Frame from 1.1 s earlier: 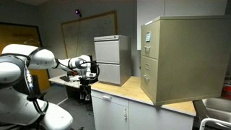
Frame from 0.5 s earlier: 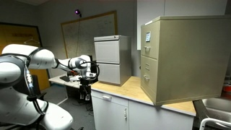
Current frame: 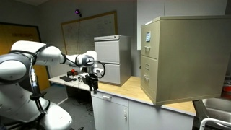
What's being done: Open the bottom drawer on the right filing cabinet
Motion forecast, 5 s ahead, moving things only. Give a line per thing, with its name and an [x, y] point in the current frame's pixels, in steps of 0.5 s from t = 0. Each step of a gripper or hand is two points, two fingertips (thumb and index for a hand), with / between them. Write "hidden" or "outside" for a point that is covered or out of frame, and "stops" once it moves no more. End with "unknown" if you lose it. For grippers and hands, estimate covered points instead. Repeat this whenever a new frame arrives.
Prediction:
human hand: outside [6, 107]/[8, 109] [10, 107]/[12, 109] [9, 109]/[11, 111] [8, 110]/[10, 113] [8, 111]/[9, 113] [7, 112]/[8, 114] [7, 112]/[8, 114] [9, 112]/[10, 114] outside outside
gripper: [95, 94]/[91, 91] [108, 81]/[105, 77] [120, 75]/[119, 69] [128, 71]/[130, 65] [138, 74]/[141, 68] [141, 81]/[145, 75] [141, 83]/[146, 78] [142, 81]/[146, 77] [144, 79]/[146, 77] stops

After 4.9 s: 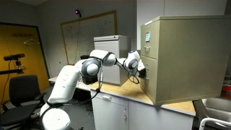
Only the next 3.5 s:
olive metal drawer: [149, 77] [149, 77] [147, 77] [142, 77] [137, 78] [133, 78] [131, 79] [129, 79]
gripper: [145, 79]/[146, 77] [145, 79]/[145, 77] [142, 79]/[143, 77] [134, 80]/[134, 78] [122, 82]/[123, 79] [108, 84]/[109, 81] [100, 89]/[103, 82] [88, 88]/[91, 83]

